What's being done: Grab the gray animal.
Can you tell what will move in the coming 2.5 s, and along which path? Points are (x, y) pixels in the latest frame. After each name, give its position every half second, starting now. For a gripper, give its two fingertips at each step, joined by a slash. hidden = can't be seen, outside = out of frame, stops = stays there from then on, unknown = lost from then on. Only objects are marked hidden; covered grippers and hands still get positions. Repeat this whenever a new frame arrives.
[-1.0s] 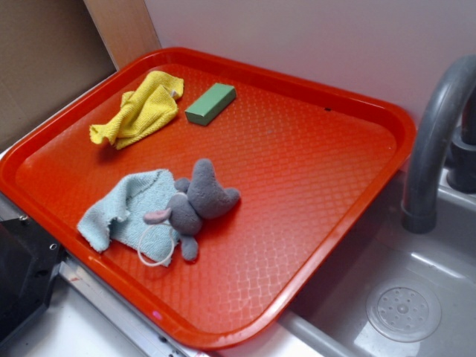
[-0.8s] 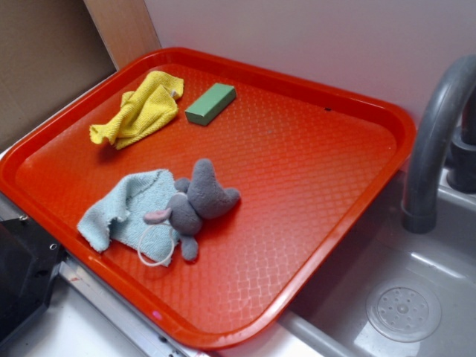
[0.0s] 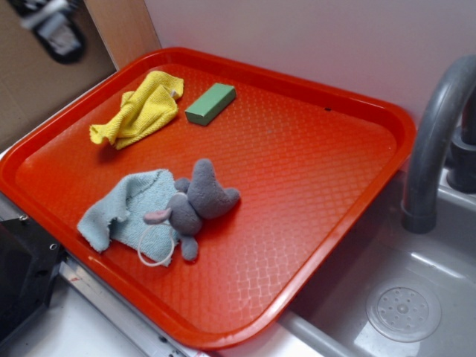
gray plush animal: (195, 206) (195, 206) (195, 206) (197, 211) (191, 211) (181, 158)
black robot gripper: (70, 60)/(73, 16) (155, 139)/(153, 86) (196, 208)/(194, 158) (207, 250)/(205, 192) (204, 248)/(201, 203) (203, 184)/(198, 152)

